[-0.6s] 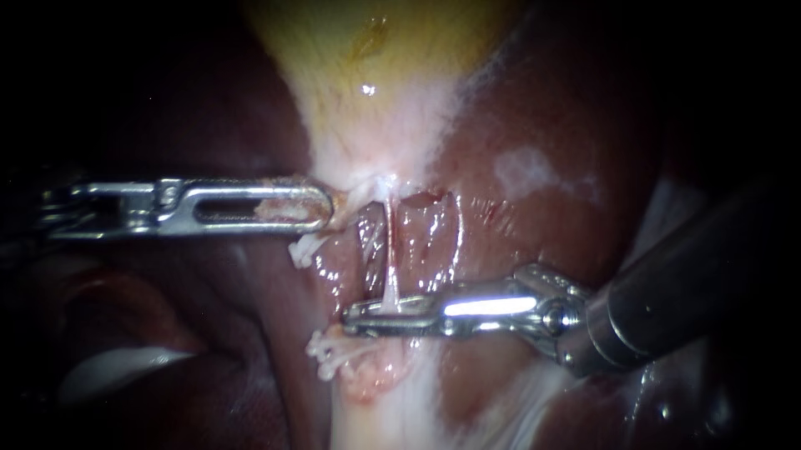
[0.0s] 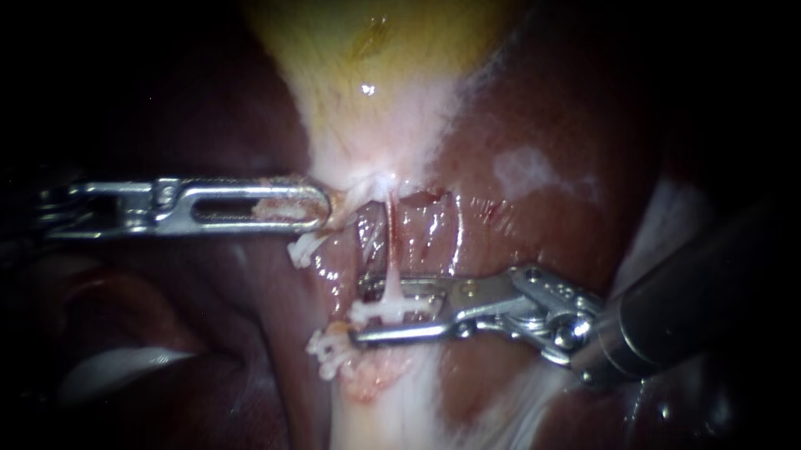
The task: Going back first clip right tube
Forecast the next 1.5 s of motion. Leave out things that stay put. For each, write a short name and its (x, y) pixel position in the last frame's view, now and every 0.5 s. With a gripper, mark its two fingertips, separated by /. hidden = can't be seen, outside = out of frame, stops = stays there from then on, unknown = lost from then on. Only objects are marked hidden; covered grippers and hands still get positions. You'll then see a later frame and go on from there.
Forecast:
left gripper: (333, 201)/(329, 210) (333, 201)/(329, 210) (336, 202)/(332, 211) (355, 206)/(350, 214)
right gripper: (360, 284)/(352, 337) (403, 266)/(394, 325) (468, 226)/(465, 299) (472, 217)/(471, 295)

